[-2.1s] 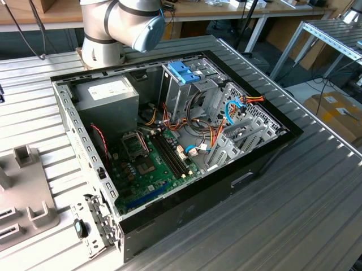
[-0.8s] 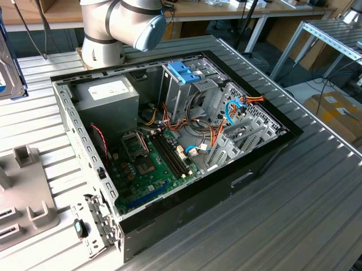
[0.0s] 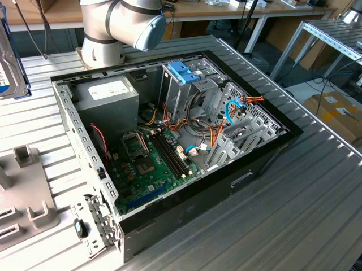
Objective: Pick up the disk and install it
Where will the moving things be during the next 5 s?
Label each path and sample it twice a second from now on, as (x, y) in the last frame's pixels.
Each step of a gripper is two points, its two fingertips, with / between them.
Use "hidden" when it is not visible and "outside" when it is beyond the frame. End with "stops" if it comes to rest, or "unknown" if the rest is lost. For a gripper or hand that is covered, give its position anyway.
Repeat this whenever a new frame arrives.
hard disk in blue caddy: (11, 61) (14, 58) (18, 55) (22, 52) (28, 49) (39, 48) (51, 46) (64, 45) (78, 43) (91, 42) (104, 40)
gripper: outside outside outside (1, 26)/(4, 35) (15, 25)/(18, 34) (31, 24)/(35, 32) (46, 22)/(51, 30) (63, 21)/(68, 29) (77, 20)/(82, 27) (88, 19)/(94, 26) (103, 18)/(109, 25)

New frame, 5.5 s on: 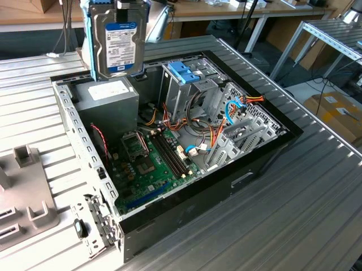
hard disk in blue caddy: (117, 39) (132, 38) (147, 37) (161, 35) (170, 35) (179, 34) (188, 33) (195, 33) (196, 34) (198, 35) (200, 36)
gripper: (117, 16)/(123, 23) (135, 15)/(141, 21) (148, 14)/(154, 20) (161, 13)/(168, 19) (173, 12)/(180, 18) (184, 11)/(190, 17) (193, 11)/(200, 16) (197, 10)/(204, 16) (198, 11)/(205, 16) (201, 13)/(208, 18) (203, 14)/(210, 20)

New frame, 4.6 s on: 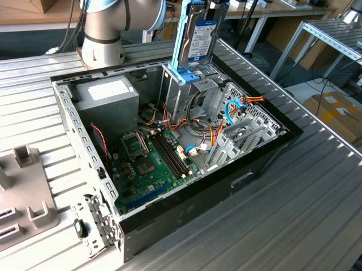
hard disk in blue caddy: (199, 36) (200, 37) (202, 38) (204, 39) (205, 39) (205, 39) (206, 40) (208, 41) (210, 44) (213, 46) (215, 48)
gripper: (201, 13)/(208, 18) (204, 15)/(211, 20) (206, 16)/(213, 22) (207, 17)/(214, 22) (207, 17)/(214, 22) (207, 16)/(214, 22) (208, 17)/(215, 23) (210, 18)/(217, 24) (212, 20)/(220, 26) (215, 22)/(222, 28) (218, 24)/(225, 30)

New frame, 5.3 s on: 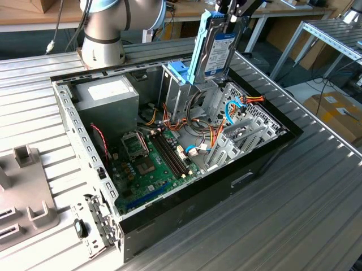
hard disk in blue caddy: (217, 49) (219, 51) (222, 54) (224, 56) (227, 58) (227, 58) (227, 58) (227, 58) (228, 59) (230, 59) (232, 60)
gripper: (219, 25)/(227, 31) (222, 27)/(230, 33) (225, 30)/(234, 36) (228, 32)/(236, 38) (231, 34)/(240, 40) (232, 34)/(241, 41) (232, 34)/(241, 41) (232, 34)/(241, 41) (235, 37)/(243, 43) stops

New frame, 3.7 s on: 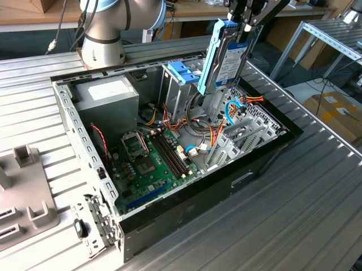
hard disk in blue caddy: (227, 58) (229, 59) (231, 60) (233, 61) (236, 63) (242, 69) (243, 67) (245, 66) (250, 70) (254, 74) (257, 79)
gripper: (232, 35)/(241, 41) (235, 37)/(244, 43) (236, 36)/(244, 42) (237, 35)/(246, 42) (242, 40)/(251, 46) (247, 44)/(257, 51) (248, 43)/(258, 50) (250, 38)/(260, 45) (252, 39)/(261, 45) (262, 46)/(272, 53) (267, 51)/(278, 58)

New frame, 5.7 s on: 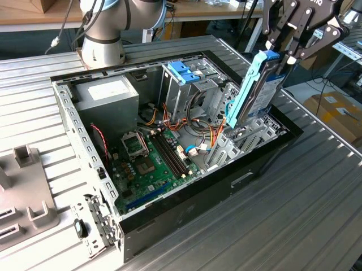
hard disk in blue caddy: (260, 91) (258, 94) (257, 97) (256, 100) (256, 101) (255, 102) (255, 103) (255, 104) (255, 104) (253, 107) (250, 112)
gripper: (270, 62)/(280, 70) (268, 69)/(278, 77) (267, 71)/(277, 79) (266, 73)/(277, 81) (266, 74)/(277, 82) (266, 74)/(276, 82) (265, 76)/(276, 84) (265, 77)/(275, 85) (265, 77)/(275, 85) (264, 79)/(274, 87) (261, 84)/(271, 92)

